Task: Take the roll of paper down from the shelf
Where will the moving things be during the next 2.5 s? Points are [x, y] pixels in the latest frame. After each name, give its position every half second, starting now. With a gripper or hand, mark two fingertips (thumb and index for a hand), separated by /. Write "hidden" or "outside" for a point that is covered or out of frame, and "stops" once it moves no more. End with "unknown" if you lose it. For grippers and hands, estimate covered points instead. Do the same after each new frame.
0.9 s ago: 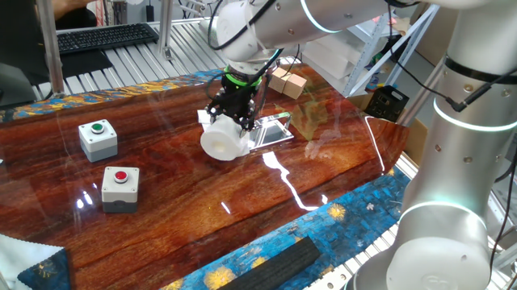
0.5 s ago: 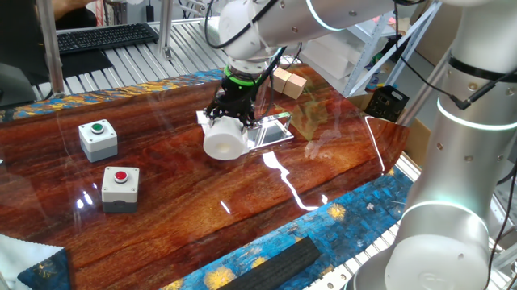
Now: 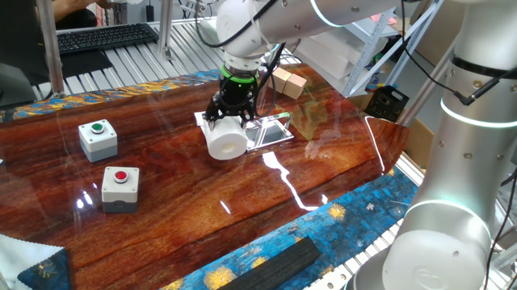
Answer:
human hand: outside outside outside [100, 10]/[109, 5] [109, 20]/[119, 15] [115, 27]/[125, 22]
gripper: [212, 130]/[239, 130] [213, 133]/[239, 129] [211, 133]/[241, 129] [210, 130]/[243, 127] [217, 123]/[250, 118] [229, 121]/[260, 112]

